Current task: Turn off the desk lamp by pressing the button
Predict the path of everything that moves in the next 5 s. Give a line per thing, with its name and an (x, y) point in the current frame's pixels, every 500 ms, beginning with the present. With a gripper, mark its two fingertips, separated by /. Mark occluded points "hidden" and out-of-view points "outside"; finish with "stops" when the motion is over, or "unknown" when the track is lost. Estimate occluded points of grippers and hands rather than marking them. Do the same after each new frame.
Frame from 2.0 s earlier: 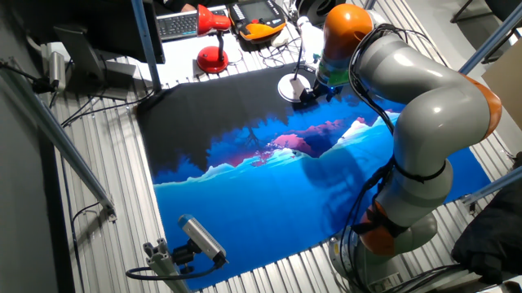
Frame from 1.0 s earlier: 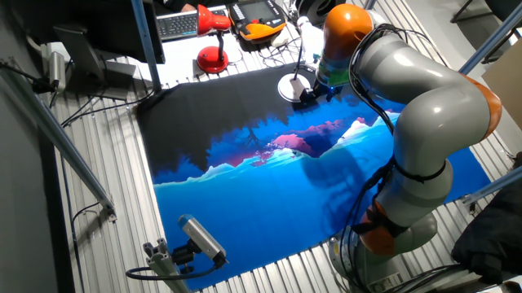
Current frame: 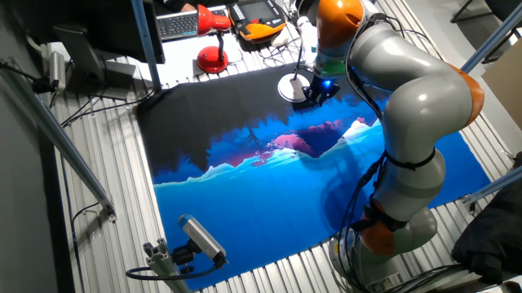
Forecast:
black robot gripper: (312, 105)/(321, 105) (316, 106)/(318, 106) (316, 106)/(318, 106) (316, 106)/(318, 106) (316, 106)/(318, 106) (316, 106)/(318, 106) (315, 106)/(317, 106) (312, 101)/(315, 101) (309, 101)/(312, 101) stops

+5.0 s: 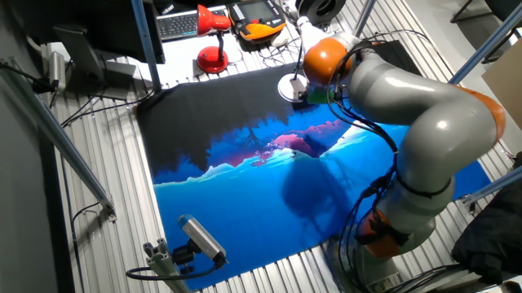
black robot gripper: (306, 100)/(308, 100) (301, 99)/(304, 99) (298, 99)/(300, 99) (294, 98)/(297, 98) stops

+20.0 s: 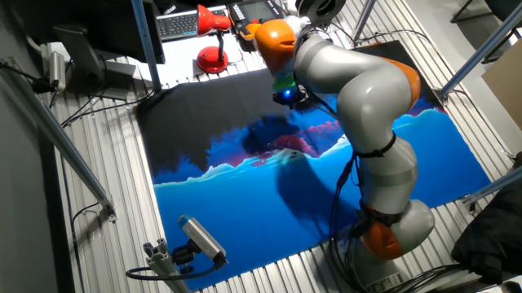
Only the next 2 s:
black robot gripper: (296, 99)/(299, 99) (299, 101)/(301, 101) (310, 102)/(312, 102) stops

